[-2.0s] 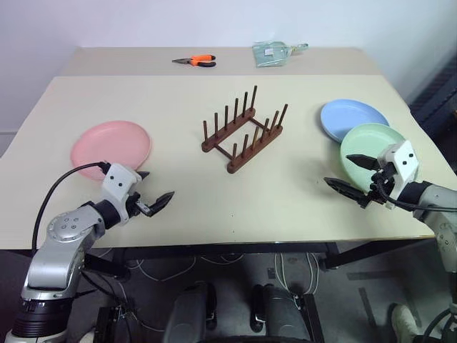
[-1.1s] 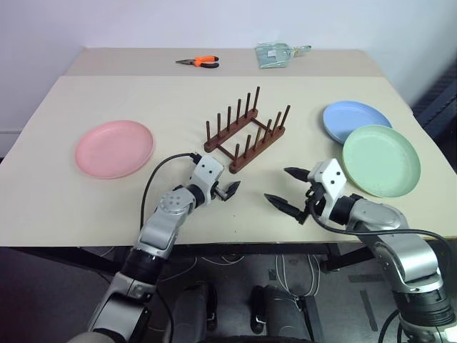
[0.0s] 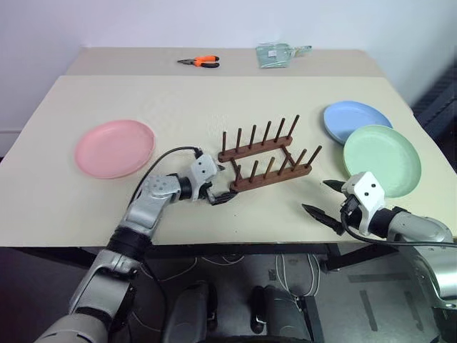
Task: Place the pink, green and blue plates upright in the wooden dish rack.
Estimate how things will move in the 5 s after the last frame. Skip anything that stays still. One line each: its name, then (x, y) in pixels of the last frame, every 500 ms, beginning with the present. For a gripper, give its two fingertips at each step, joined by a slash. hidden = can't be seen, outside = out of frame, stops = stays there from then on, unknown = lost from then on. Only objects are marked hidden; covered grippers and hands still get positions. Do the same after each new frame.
wooden dish rack: (266, 159) (265, 158) (256, 139) (260, 138) (262, 138) (261, 138) (259, 138) (257, 138) stops
pink plate: (115, 149) (112, 150) (107, 152) (112, 150) (114, 149) (193, 104) (248, 80) (281, 70) (303, 78) (300, 93) (296, 105)
green plate: (382, 161) (379, 159) (373, 156) (378, 159) (381, 161) (380, 159) (378, 158) (375, 157) stops
blue plate: (358, 124) (354, 122) (348, 121) (354, 122) (356, 124) (355, 123) (353, 122) (350, 121) stops
left gripper: (239, 192)/(225, 168) (253, 202)/(236, 180) (238, 174)/(221, 163) (90, 134)/(80, 142) (104, 166)/(93, 164) (162, 108)/(156, 108) (186, 68)/(179, 72) (152, 66)/(131, 72) (228, 189)/(217, 174) (232, 192)/(221, 176) (236, 193)/(225, 176)
right gripper: (301, 204)/(323, 182) (295, 184)/(306, 177) (290, 164)/(299, 156) (254, 197)/(268, 168) (250, 191)/(266, 161) (244, 137)/(244, 149) (247, 105)/(247, 113) (280, 92)/(275, 97) (301, 80)/(306, 78) (314, 119)/(324, 115) (331, 163)/(347, 156)

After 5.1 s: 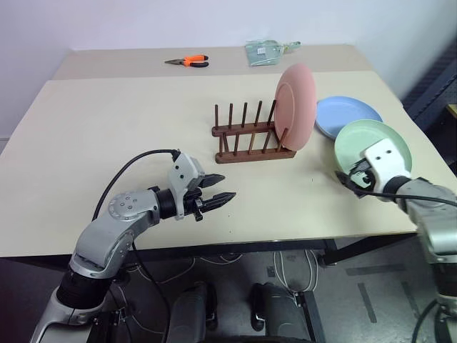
green plate: (373, 155) (391, 144) (349, 58) (272, 69) (267, 98) (266, 102) (265, 107) stops
blue plate: (348, 119) (351, 119) (351, 121) (351, 121) (350, 121) (350, 120) (350, 120) (387, 52) (302, 28) (233, 52) (236, 74)
left gripper: (236, 193)/(226, 177) (233, 195)/(222, 179) (230, 192)/(219, 176) (228, 191)/(217, 176) (228, 192)/(216, 177) (227, 192)/(216, 177) (227, 192)/(216, 177) (225, 192)/(214, 177) (223, 194)/(212, 179) (222, 196)/(212, 182) (223, 197)/(211, 183)
right gripper: (335, 171)/(351, 164) (368, 153)/(372, 147) (343, 50)/(349, 47) (276, 43)/(283, 42) (283, 86)/(290, 83) (310, 110)/(317, 104) (337, 134)/(344, 125) (363, 63)/(370, 58) (290, 16)/(299, 12) (235, 27)/(243, 25) (237, 44)/(243, 42)

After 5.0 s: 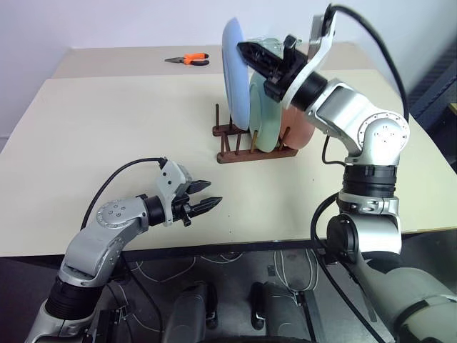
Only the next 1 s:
blue plate: (236, 74) (224, 72) (231, 109)
right gripper: (237, 44)/(243, 42) (228, 37)/(236, 35) (222, 69)/(229, 66)

